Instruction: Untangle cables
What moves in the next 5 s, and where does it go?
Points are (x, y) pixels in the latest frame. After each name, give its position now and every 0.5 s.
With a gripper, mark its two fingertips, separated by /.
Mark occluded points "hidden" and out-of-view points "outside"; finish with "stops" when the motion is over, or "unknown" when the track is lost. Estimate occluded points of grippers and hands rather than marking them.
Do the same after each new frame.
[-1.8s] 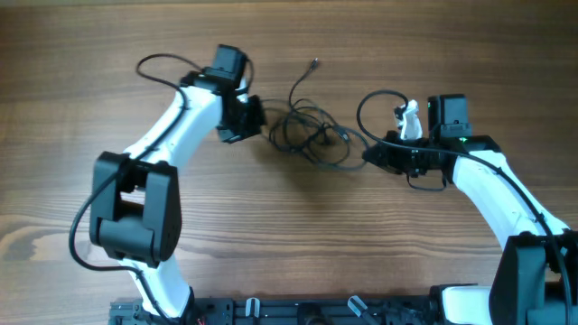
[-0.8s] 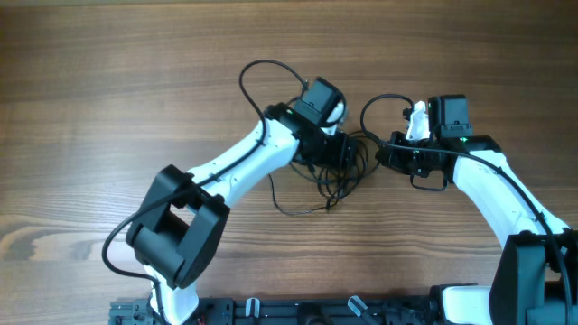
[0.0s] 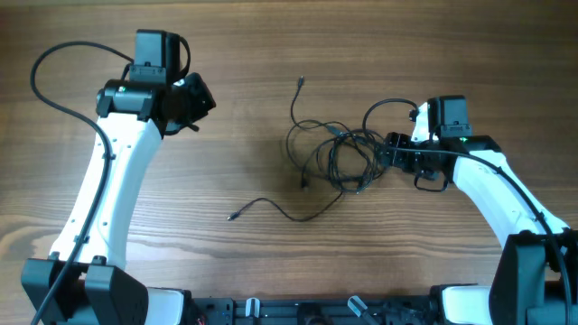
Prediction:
thin black cable: (316, 175) (316, 175) (316, 175) (296, 182) (295, 183) (298, 182) (308, 144) (309, 110) (274, 120) (278, 110) (275, 108)
black USB cable: (347, 160) (347, 160) (348, 162) (321, 168) (317, 170) (319, 170) (317, 153) (307, 142) (271, 161) (273, 155) (275, 164)
thick black cable: (334, 146) (335, 147) (336, 148) (313, 151) (311, 155) (314, 155) (313, 145) (303, 141) (268, 160) (267, 153) (268, 162)
robot's left gripper: (200, 104)/(201, 104) (258, 164)/(262, 163) (337, 167)/(350, 170) (280, 149)/(292, 147) (283, 149)/(298, 146) (314, 155)/(340, 152) (324, 141)/(324, 141) (305, 68)/(305, 68) (284, 67)/(284, 67) (294, 54)/(294, 54) (295, 42)/(295, 42)
robot's right gripper: (378, 153)/(405, 162) (385, 162)/(395, 166) (373, 171)/(380, 175) (296, 166)/(301, 166) (340, 145)/(365, 153) (363, 158)/(393, 166) (340, 163)/(368, 165) (341, 148)/(372, 154) (307, 148)/(315, 159) (286, 137)/(297, 154) (285, 154)/(290, 160)

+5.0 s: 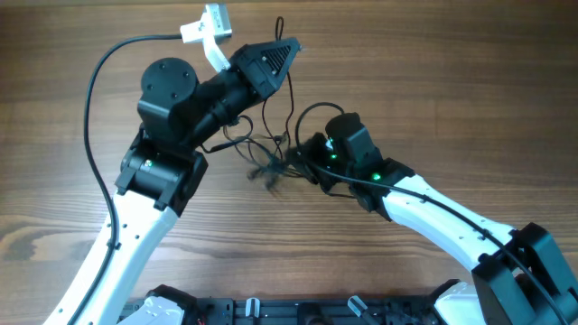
thin black cable: (275, 108) (135, 72) (133, 73) (153, 68) (169, 87) stops
black USB cable: (275, 164) (354, 152) (354, 158) (354, 158) (354, 158) (354, 158) (354, 158) (354, 158) (354, 158) (352, 158) (358, 141)
thick black cable: (268, 162) (330, 146) (331, 152) (331, 152) (331, 152) (331, 152) (331, 152) (331, 152) (331, 152) (329, 153) (347, 135)
robot's left gripper: (295, 42)/(295, 42) (121, 27)/(121, 27) (163, 42)/(163, 42) (154, 78)/(154, 78) (151, 176)/(175, 146) (235, 124)/(235, 124) (303, 145)/(317, 142) (313, 147)/(332, 144) (327, 159)/(337, 159) (331, 159)/(331, 159) (306, 119)/(306, 119)
robot's right gripper: (285, 154)/(290, 160) (378, 151)/(380, 151) (339, 126)/(373, 125) (339, 124)/(371, 126) (340, 127)/(371, 129) (372, 147)/(386, 150) (371, 165)/(390, 169) (373, 158)/(383, 160) (375, 154)/(381, 155) (366, 164)/(372, 165) (360, 122)/(360, 122)

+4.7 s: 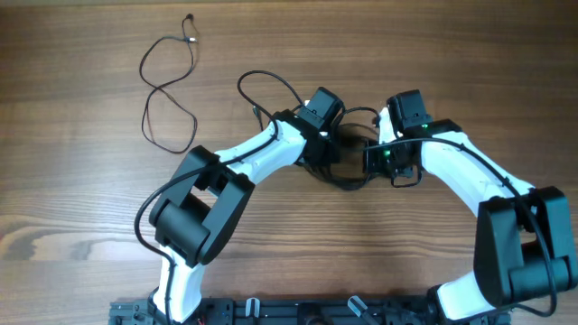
black USB cable: (350, 160) (363, 129) (348, 132) (347, 132) (346, 132) (345, 132) (348, 126) (350, 122) (349, 119) (341, 120) (330, 131)
thick black cable: (328, 154) (359, 122) (341, 132) (340, 132) (339, 133) (338, 134) (340, 130) (342, 125) (341, 124) (332, 124) (305, 119)
robot's left gripper: (330, 158)/(330, 158) (267, 114)/(267, 114) (296, 126)/(316, 116) (308, 141)/(325, 129) (280, 143)/(305, 124) (281, 135)/(296, 109) (292, 150)/(308, 126) (302, 141)/(312, 123) (308, 136)/(317, 121) (305, 126)/(305, 126) (275, 88)/(275, 88)
robot's right gripper: (366, 169)/(366, 169) (394, 102)/(394, 102) (371, 93)/(371, 93) (360, 89)/(361, 89) (362, 88)/(362, 88) (363, 87)/(363, 87) (365, 82)/(366, 82) (369, 74)/(370, 74) (369, 69)/(369, 69) (367, 79)/(367, 79) (414, 154)/(414, 154)

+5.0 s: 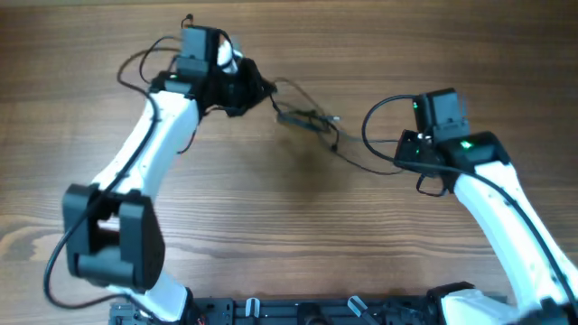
black USB cable: (330, 131) (302, 108) (309, 135) (323, 164) (321, 168) (319, 168) (321, 175) (325, 183) (330, 176) stops
thick black cable: (305, 119) (276, 102) (276, 121) (284, 149) (283, 158) (283, 159) (287, 164) (295, 169) (296, 162) stops
robot's left gripper: (275, 88)/(275, 88) (175, 24)/(175, 24) (180, 74)/(181, 73) (287, 142)/(289, 141) (235, 158)/(268, 149) (263, 122)/(275, 121) (284, 157)/(284, 157) (290, 145)/(290, 145) (289, 107)/(290, 107) (191, 121)/(231, 101) (178, 123)/(218, 98)
robot's right gripper: (414, 154)/(414, 154) (418, 157)/(418, 157) (420, 148)/(429, 152) (376, 145)/(398, 153) (343, 146)/(355, 147) (316, 153)/(320, 153) (335, 169)/(340, 170) (324, 129)/(324, 129) (327, 136)/(328, 136) (312, 168)/(328, 168) (266, 189)/(276, 183)

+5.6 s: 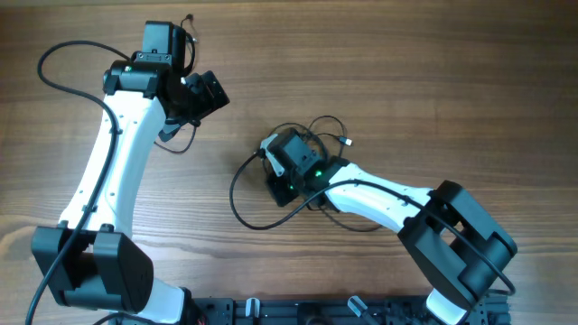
black USB cable: (331, 177) (331, 148) (332, 139) (336, 161) (334, 162) (333, 164) (322, 156) (323, 148) (325, 148) (318, 141) (306, 127)
thick black cable: (300, 162) (316, 122) (328, 107) (336, 131) (332, 130) (328, 129) (322, 124) (316, 118) (315, 119) (328, 116) (347, 108)
robot's left gripper: (180, 124)/(220, 100) (203, 128)/(243, 109) (272, 115)/(297, 119) (302, 123)/(327, 127) (324, 115)/(340, 136) (331, 125)/(331, 126) (315, 95)/(315, 95) (318, 94)/(318, 94) (331, 100)/(331, 100) (331, 105)/(331, 105) (250, 93)/(250, 93)
robot's right gripper: (269, 186)/(276, 181) (285, 136)/(285, 136) (337, 56)/(337, 56) (337, 82)/(337, 82) (335, 84)/(335, 85) (340, 103)/(347, 110) (363, 96)/(375, 115) (350, 101)/(355, 112) (341, 100)/(343, 109) (341, 104)/(341, 104) (393, 93)/(393, 93)

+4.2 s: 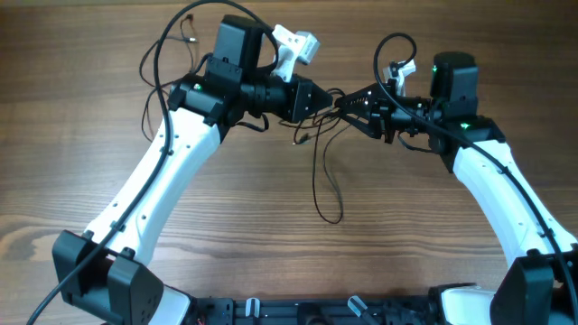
black USB cable: (325, 149) (313, 135) (301, 121) (302, 125) (314, 143) (314, 144) (314, 144) (314, 145) (315, 145) stops
thick black cable: (316, 120) (335, 113) (354, 105) (366, 116) (356, 142) (333, 153) (322, 157) (324, 156) (380, 149) (449, 140) (501, 135)
robot's left gripper: (332, 100)/(332, 100) (288, 99)/(288, 99) (246, 95)/(246, 95) (238, 98)/(239, 98) (222, 110)/(263, 101) (195, 107)/(237, 87) (190, 113)/(232, 93) stops
robot's right gripper: (336, 103)/(338, 111) (352, 108)/(352, 108) (437, 64)/(437, 64) (474, 74)/(474, 74) (460, 95)/(460, 96) (340, 128)/(341, 128) (281, 150)/(292, 148) (281, 154)/(295, 151) (292, 125)/(293, 125) (485, 46)/(486, 46) (485, 102)/(489, 104)

